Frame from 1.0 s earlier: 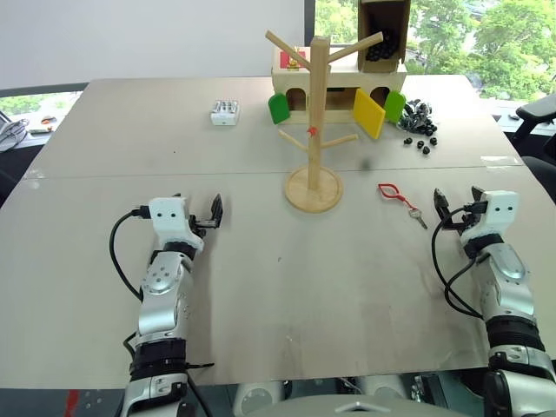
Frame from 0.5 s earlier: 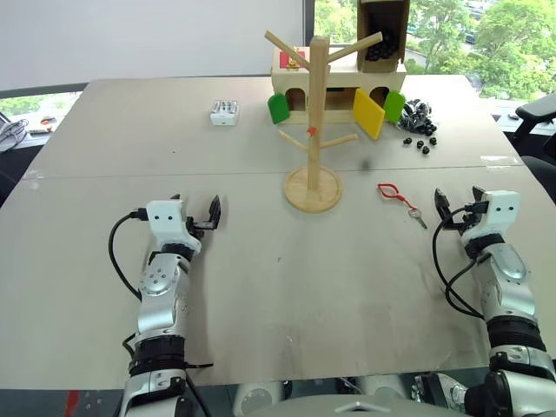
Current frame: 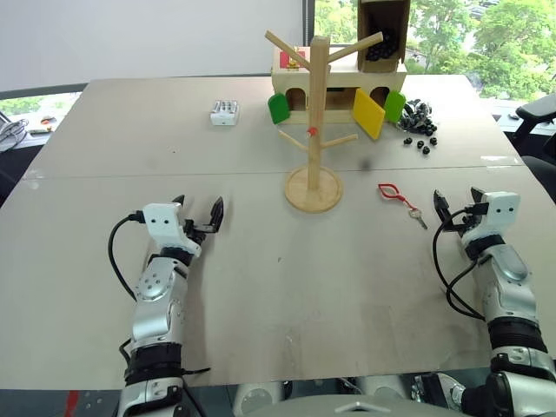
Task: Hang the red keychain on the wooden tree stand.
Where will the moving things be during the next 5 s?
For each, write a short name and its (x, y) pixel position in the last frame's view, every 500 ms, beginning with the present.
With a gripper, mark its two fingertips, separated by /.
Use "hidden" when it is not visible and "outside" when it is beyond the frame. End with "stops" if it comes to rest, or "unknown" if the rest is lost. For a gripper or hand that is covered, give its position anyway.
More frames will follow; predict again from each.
red keychain with key: (402, 202) (402, 202) (402, 201) (401, 200) (400, 200) (376, 176) (351, 152) (322, 149) (314, 147) (304, 141) (310, 150)
left gripper: (183, 195)/(222, 196) (261, 207)/(289, 239) (273, 219)/(297, 256) (278, 225)/(303, 263) (282, 228)/(308, 267) (255, 194)/(288, 227) (228, 159)/(267, 187) (224, 155)/(264, 182) (225, 157)/(264, 183) (218, 162)/(259, 183) (187, 196)/(227, 192)
right gripper: (435, 190)/(472, 187) (406, 201)/(431, 185) (398, 200)/(414, 188) (395, 199)/(405, 192) (393, 198)/(397, 195) (371, 173)/(375, 167) (348, 148)/(354, 140) (324, 147)/(329, 139) (321, 144)/(331, 132) (345, 143)/(375, 117) (414, 178)/(446, 173)

